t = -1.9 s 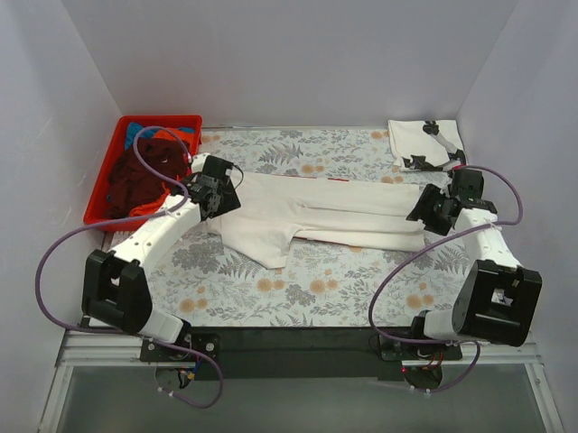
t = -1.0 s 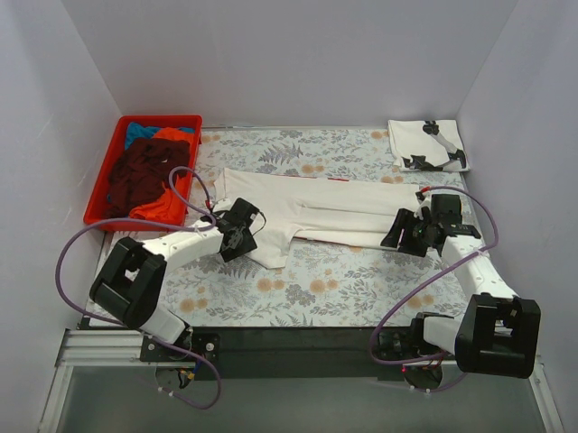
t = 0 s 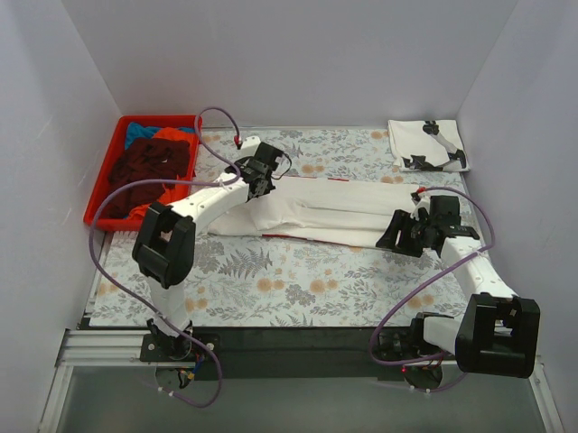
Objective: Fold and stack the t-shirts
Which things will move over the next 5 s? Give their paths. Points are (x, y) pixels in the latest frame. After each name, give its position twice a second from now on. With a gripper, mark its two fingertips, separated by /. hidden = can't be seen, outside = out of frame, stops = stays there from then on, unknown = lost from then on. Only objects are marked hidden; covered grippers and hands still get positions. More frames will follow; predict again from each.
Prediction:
white t-shirt with red trim: (315, 210) (316, 210) (316, 209) (316, 209) (317, 210) (320, 217) (322, 224) stops
robot's left gripper: (260, 186)/(260, 186) (265, 174)/(265, 174) (256, 174)/(268, 160) (226, 196)/(233, 181) (219, 223)/(225, 214) (212, 242)/(217, 232) (206, 250)/(212, 233) (221, 249)/(225, 234) (216, 250)/(221, 234) (237, 222)/(242, 208) (239, 223)/(243, 212)
robot's right gripper: (377, 243)/(393, 248) (375, 244)/(391, 249) (379, 245)/(395, 250) (390, 233)/(400, 240) (401, 235)/(409, 244) (425, 239)/(429, 250) (426, 227)/(432, 237) (397, 211)/(403, 218) (393, 200)/(400, 208) (305, 214)/(314, 216) (276, 223)/(284, 226)

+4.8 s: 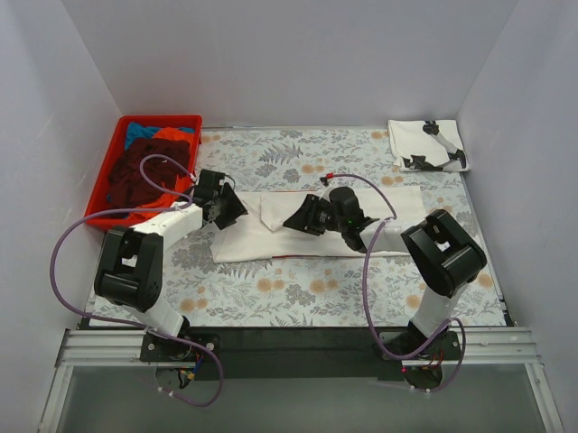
robot's left gripper: (240, 219)/(244, 208) (238, 225)/(242, 214) (237, 226)/(241, 215) (238, 225)/(242, 214) (249, 212)/(251, 203) (261, 217)/(263, 210) (265, 213)/(266, 211) (265, 211)/(265, 211) (251, 209)/(251, 209) (244, 211)/(244, 211) (245, 212)/(245, 211)
robot's right gripper: (285, 222)/(293, 225) (272, 223)/(281, 227) (287, 200)/(295, 206) (290, 188)/(297, 194) (296, 188)/(302, 193) (300, 190)/(308, 193) (299, 193)/(306, 196) (297, 196)/(305, 199) (295, 201)/(302, 204) (290, 201)/(298, 204) (279, 200)/(287, 202)

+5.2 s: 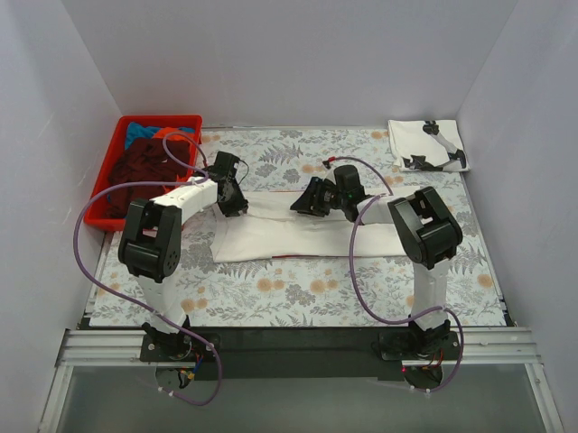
robot's left gripper: (243, 212)/(245, 209) (241, 195)/(245, 187) (253, 202)/(253, 201) (250, 198)/(253, 193) (241, 199)/(248, 186) (231, 239)/(236, 229) (226, 236)/(233, 224) (220, 237)/(228, 225) stops
robot's right gripper: (292, 206)/(299, 208) (292, 190)/(298, 193) (285, 201)/(290, 204) (296, 202)/(302, 204) (326, 211)/(335, 209) (331, 236)/(337, 234) (311, 211)/(318, 211) (301, 205)/(307, 206) (299, 205)/(305, 206) (301, 203)/(301, 203) (298, 200)/(299, 200)

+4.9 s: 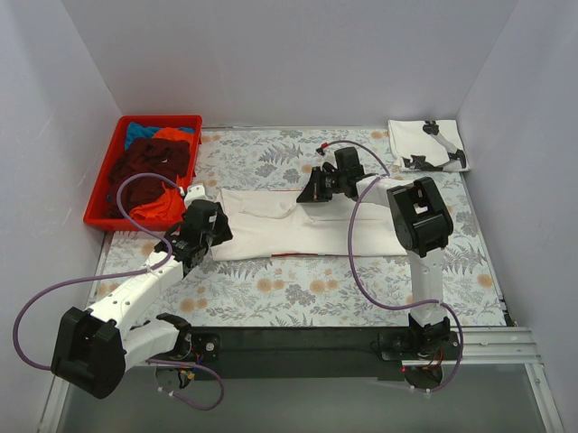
white t-shirt with red trim: (322, 224) (322, 224) (322, 224) (320, 222) (315, 226) (311, 235) (309, 239) (304, 237) (298, 231) stops
robot's left gripper: (219, 234)/(227, 223) (219, 238)/(227, 227) (226, 241)/(232, 232) (233, 229)/(239, 221) (232, 184)/(239, 175) (236, 176)/(244, 165) (262, 211)/(269, 202) (271, 195)/(279, 187) (281, 177)/(292, 169) (277, 157)/(291, 143) (256, 233)/(268, 215)
robot's right gripper: (298, 199)/(298, 199) (308, 199)/(314, 198) (372, 213)/(385, 214) (373, 237)/(386, 240) (317, 288)/(328, 284) (320, 288)/(328, 284) (321, 296)/(328, 291) (293, 303)/(298, 299) (269, 287)/(275, 282) (293, 277)/(303, 269) (342, 278)/(357, 274)

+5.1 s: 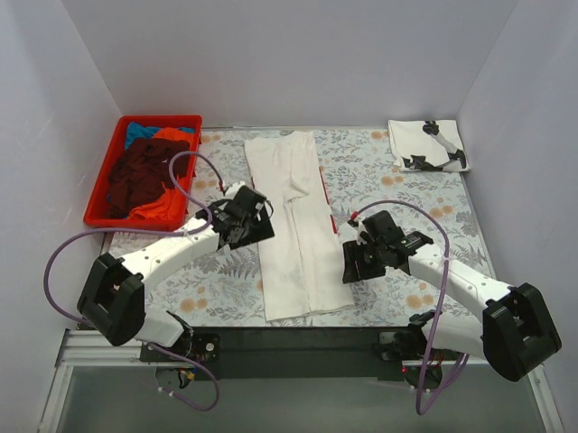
white t-shirt with red trim: (297, 228) (297, 228) (297, 228) (297, 228) (297, 229) (297, 232) (298, 242) (296, 226) (294, 210) (294, 204) (294, 203)
robot's left gripper: (254, 243)/(267, 225) (254, 299)/(266, 282) (253, 309)/(264, 293) (257, 312)/(267, 296) (264, 315)/(270, 306) (269, 315)/(269, 315) (265, 324)/(265, 324) (263, 248)/(263, 248) (257, 221)/(257, 221) (257, 209)/(257, 209) (255, 212)/(258, 209)
robot's right gripper: (343, 280)/(358, 277) (341, 294)/(351, 293) (344, 299)/(349, 299) (348, 302)/(348, 302) (347, 304)/(347, 304) (347, 305)/(347, 305) (350, 316)/(350, 316) (335, 249)/(335, 249) (334, 218)/(334, 218) (333, 208)/(333, 208) (330, 208)/(333, 208)

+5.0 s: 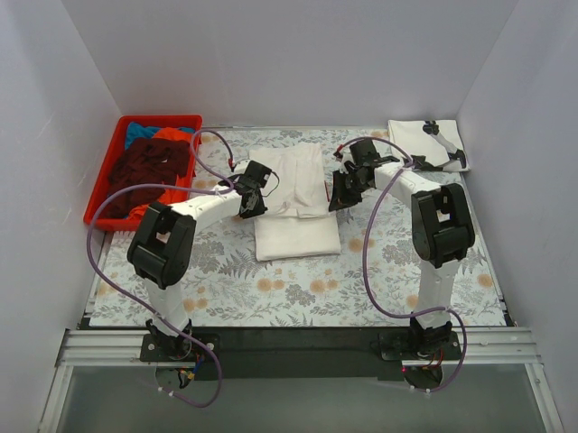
robot's left gripper: (256, 212)/(257, 210) (254, 210)/(263, 198) (272, 255)/(279, 249) (272, 257)/(279, 250) (270, 260)/(276, 253) (268, 258)/(275, 251) (259, 220)/(263, 212) (260, 205)/(262, 200) (258, 205)/(262, 194) (256, 252)/(258, 246) (238, 246)/(242, 231)
robot's right gripper: (330, 208)/(332, 208) (335, 199)/(343, 198) (311, 225)/(313, 225) (304, 202)/(306, 202) (295, 203)/(297, 202) (280, 208)/(282, 207) (304, 182)/(305, 182) (318, 200)/(319, 201) (321, 202)/(322, 203) (320, 255)/(321, 255) (295, 243)/(296, 243)

